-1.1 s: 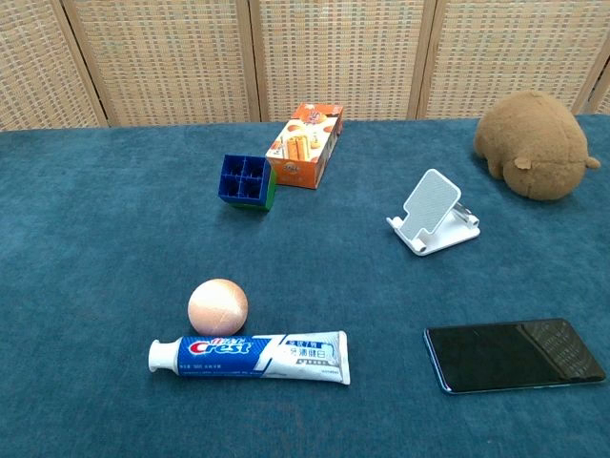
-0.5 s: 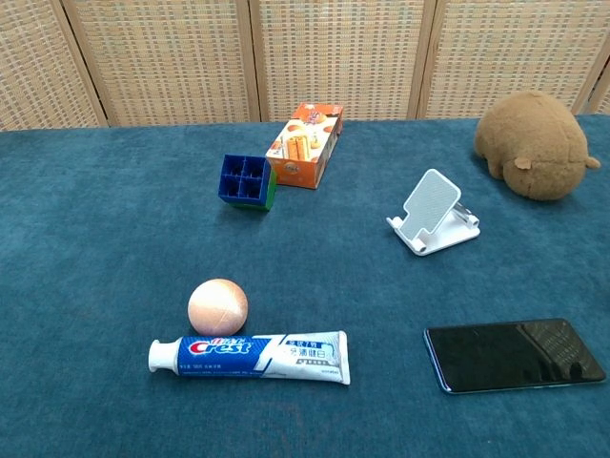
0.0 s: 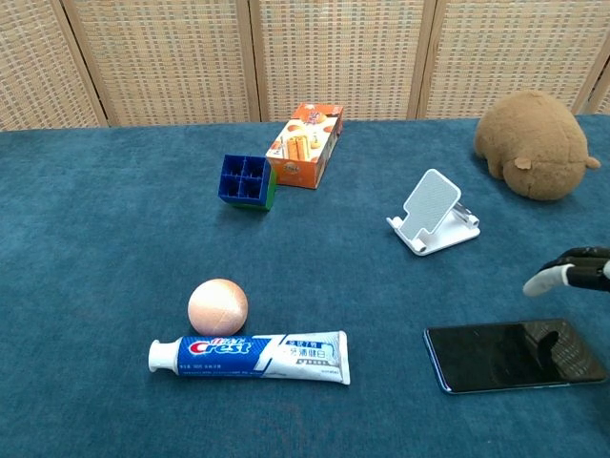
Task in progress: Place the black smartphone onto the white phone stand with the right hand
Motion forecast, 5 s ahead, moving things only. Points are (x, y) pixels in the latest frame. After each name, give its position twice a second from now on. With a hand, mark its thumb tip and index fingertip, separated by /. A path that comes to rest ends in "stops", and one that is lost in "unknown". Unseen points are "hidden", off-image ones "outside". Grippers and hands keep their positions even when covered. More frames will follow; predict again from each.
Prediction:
black smartphone: (514, 355) (514, 355) (514, 355) (514, 356) (514, 351) (507, 256) (471, 160) (445, 151) (447, 160) (450, 169) (442, 185)
right robot hand: (606, 393)/(525, 291) (568, 397)/(499, 309) (558, 397)/(493, 315) (547, 397)/(493, 322) (552, 392)/(493, 315) (544, 289)/(482, 219) (513, 180)/(450, 125) (487, 159)/(426, 116) (487, 161)/(430, 127) (490, 166)/(434, 137) (481, 179)/(427, 152)

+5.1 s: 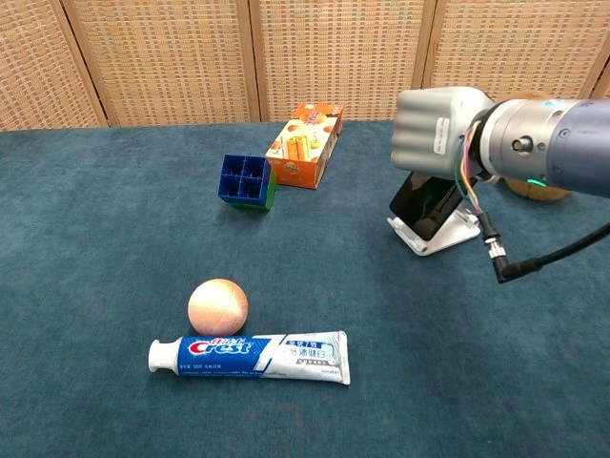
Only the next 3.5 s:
black smartphone: (440, 188) (436, 195) (434, 201) (437, 199) (439, 199) (435, 198) (429, 196) (429, 196)
right robot hand: (479, 181)/(425, 155) (470, 189)/(420, 163) (467, 195)/(411, 170) (474, 193)/(404, 167) (475, 193)/(404, 167) (464, 197)/(398, 167) (459, 199)/(390, 164) (469, 196)/(393, 161)

